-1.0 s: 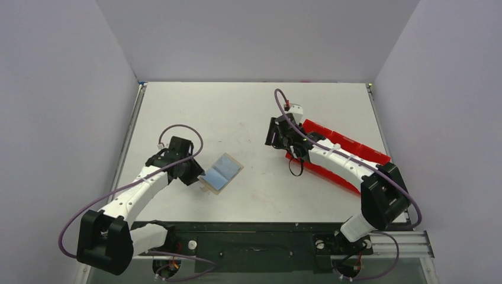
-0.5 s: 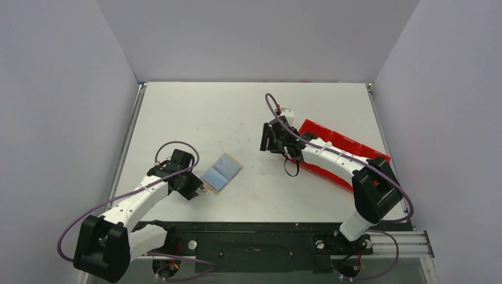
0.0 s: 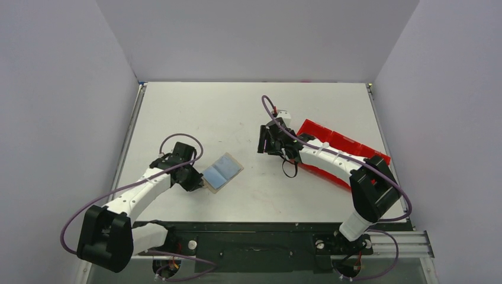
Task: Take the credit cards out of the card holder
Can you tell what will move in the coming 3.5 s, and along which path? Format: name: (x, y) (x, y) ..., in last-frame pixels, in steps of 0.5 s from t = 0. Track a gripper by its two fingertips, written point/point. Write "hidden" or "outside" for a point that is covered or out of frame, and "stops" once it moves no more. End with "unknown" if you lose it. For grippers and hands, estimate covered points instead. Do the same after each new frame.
tan card holder with blue sleeves: (221, 173) (223, 166) (227, 164) (227, 165) (233, 164) stops
robot's left gripper: (202, 185)/(202, 185) (207, 160)/(207, 160) (222, 153)/(222, 153) (239, 155)/(239, 155) (248, 156)/(248, 156) (247, 159)/(252, 156) (246, 144)/(253, 141) (220, 130)/(231, 127)
robot's right gripper: (259, 147)/(271, 149) (258, 149)/(270, 150) (257, 149)/(269, 150) (260, 149)/(272, 150) (261, 149)/(273, 150) (261, 149)/(273, 150) (262, 148)/(275, 149) (265, 138)/(280, 140)

